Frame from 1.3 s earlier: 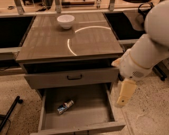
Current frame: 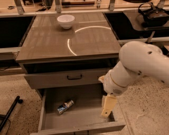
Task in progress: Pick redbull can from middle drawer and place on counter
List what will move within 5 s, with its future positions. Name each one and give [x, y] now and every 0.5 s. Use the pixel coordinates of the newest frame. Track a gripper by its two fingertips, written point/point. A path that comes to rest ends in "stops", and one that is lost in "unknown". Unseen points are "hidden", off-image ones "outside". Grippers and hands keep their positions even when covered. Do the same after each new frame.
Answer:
robot gripper: [99, 79]/[104, 117] [91, 84]/[95, 119] [86, 85]/[91, 118] [83, 87]/[87, 120] [80, 92]/[84, 123] [75, 96]/[81, 125] [73, 96]/[79, 123] [71, 95]/[78, 122] [69, 95]/[77, 121] [66, 96]/[75, 121] [65, 97]/[73, 121]

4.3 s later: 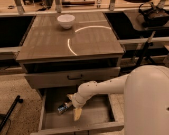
Red Bull can: [65, 107] [65, 107] [65, 107] [66, 107] [66, 110] [66, 111] [68, 111] [74, 109] [82, 106] [83, 103] [86, 93]
robot gripper: [67, 95]/[76, 121] [65, 96]/[74, 121] [64, 97]/[72, 121] [63, 100]/[70, 120] [63, 105]/[68, 117] [64, 107]/[67, 116] [66, 107]/[68, 115] [72, 105]/[75, 115] [79, 102]/[83, 112] [80, 99]/[84, 109] [83, 88]/[87, 98]

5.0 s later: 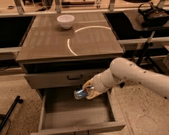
Red Bull can: [86, 93] [88, 85] [90, 82] [95, 71] [100, 57] [99, 51] [99, 44] [98, 38] [97, 36] [96, 34] [94, 32]
robot gripper: [83, 88]/[87, 98] [85, 81]/[89, 91] [86, 77]/[91, 88] [92, 65]/[96, 76] [97, 51]/[101, 62] [96, 45]/[99, 55] [95, 39]/[98, 49] [95, 32]/[96, 42] [95, 30]/[94, 39] [94, 29]/[93, 38] [92, 27]/[91, 35]

